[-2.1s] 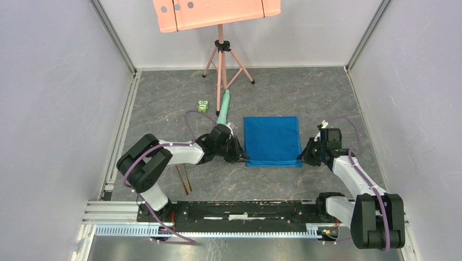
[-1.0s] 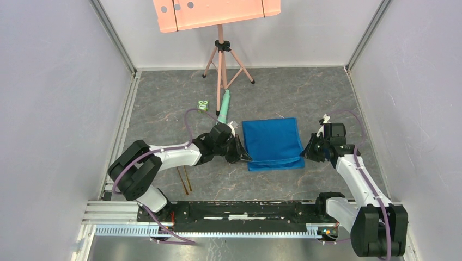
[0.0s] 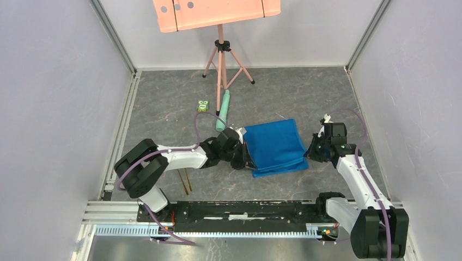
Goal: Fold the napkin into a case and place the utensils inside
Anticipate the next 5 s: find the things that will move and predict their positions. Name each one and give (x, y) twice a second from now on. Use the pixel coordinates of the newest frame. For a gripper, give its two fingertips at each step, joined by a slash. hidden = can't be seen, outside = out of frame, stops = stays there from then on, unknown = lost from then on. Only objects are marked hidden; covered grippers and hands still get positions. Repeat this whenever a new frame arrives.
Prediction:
robot's left gripper: (256, 168)/(256, 168) (253, 171)/(258, 170) (245, 150)/(253, 147) (249, 131)/(257, 129) (242, 152)/(249, 151) (250, 160)/(254, 160) (252, 160)/(252, 160) (251, 160)/(251, 160) (247, 165)/(248, 165) (251, 159)/(256, 159) (247, 168)/(251, 168)
robot's right gripper: (305, 156)/(305, 156) (306, 160)/(306, 160) (306, 163)/(306, 163) (303, 163)/(303, 163) (300, 160)/(300, 160) (300, 161)/(300, 161) (300, 160)/(300, 160) (300, 161)/(300, 161) (300, 166)/(301, 166) (296, 156)/(302, 158) (294, 164)/(299, 165)

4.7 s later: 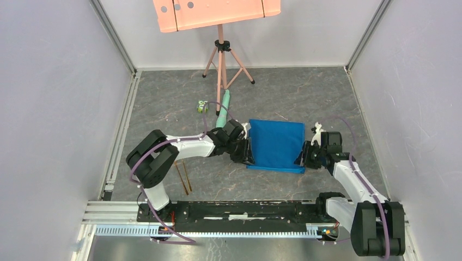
blue cloth napkin: (276, 146) (274, 149) (274, 149) (272, 149) (269, 150) stops
robot's left gripper: (251, 164)/(255, 164) (248, 163)/(252, 163) (249, 167)/(250, 167) (248, 169)/(248, 169) (244, 166)/(250, 167) (251, 148)/(256, 148) (245, 166)/(251, 167) (239, 162)/(247, 163) (237, 165)/(245, 166) stops
robot's right gripper: (295, 162)/(299, 163) (287, 147)/(293, 148) (250, 131)/(252, 132) (244, 125)/(246, 126) (260, 114)/(264, 114) (279, 130)/(284, 131) (292, 160)/(299, 160) (292, 170)/(297, 171) stops

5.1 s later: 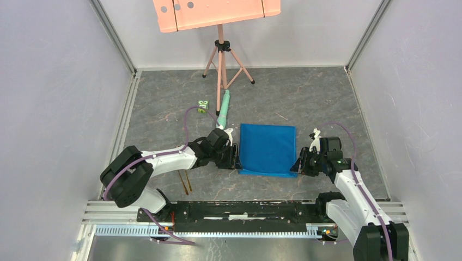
robot's left gripper: (235, 167)/(242, 168) (235, 167)/(242, 168) (234, 168)/(241, 168) (234, 168)/(241, 169) (234, 168)/(241, 168) (230, 164)/(238, 164) (235, 167)/(240, 167) (242, 174)/(246, 175) stops

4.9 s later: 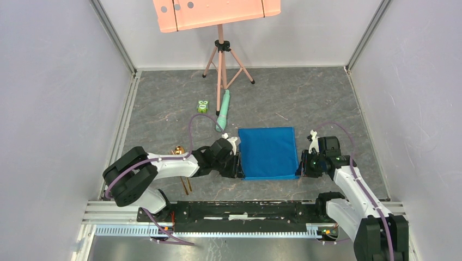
robot's right gripper: (296, 173)/(299, 174) (296, 173)/(297, 173) (297, 173)/(297, 173) (296, 173)/(297, 173) (295, 172)/(297, 172) (294, 172)/(296, 172) (292, 171)/(292, 171) (260, 149)/(260, 149) (245, 132)/(245, 132) stops

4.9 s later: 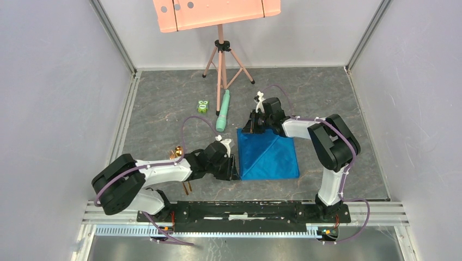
robot's left gripper: (234, 177)/(239, 178) (236, 175)/(244, 176) (240, 174)/(244, 175) (233, 173)/(241, 173) (243, 141)/(248, 141) (246, 142)/(247, 142) (240, 143)/(246, 144) (223, 133)/(234, 133) (226, 139)/(236, 138) (235, 148)/(244, 145) (236, 145)/(243, 142)
robot's right gripper: (243, 131)/(243, 131) (240, 132)/(240, 132) (238, 133)/(239, 133) (236, 123)/(245, 122) (268, 122)/(274, 122) (271, 126)/(274, 126) (266, 127)/(274, 125) (270, 161)/(274, 159) (292, 158)/(295, 158) (267, 156)/(275, 151) (255, 171)/(261, 164)

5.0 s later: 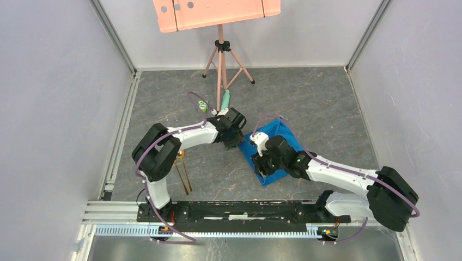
blue cloth napkin: (274, 152) (274, 152) (274, 151) (274, 151) (274, 151) (274, 151) (272, 152) (242, 157) (199, 167) (224, 174) (230, 169)
robot's left gripper: (236, 145)/(243, 142) (236, 144)/(240, 142) (237, 143)/(240, 142) (233, 144)/(244, 140) (236, 152)/(246, 143) (241, 149)/(247, 143) (241, 145)/(241, 145) (223, 145)/(223, 145) (196, 132)/(196, 132) (241, 144)/(241, 144) (244, 138)/(256, 137)
robot's right gripper: (255, 171)/(261, 164) (253, 176)/(260, 168) (257, 180)/(263, 173) (260, 173)/(260, 173) (260, 173)/(260, 173) (260, 173)/(260, 173) (259, 172)/(259, 172) (239, 182)/(239, 182) (214, 175)/(214, 175) (257, 180)/(257, 180) (266, 170)/(273, 167)

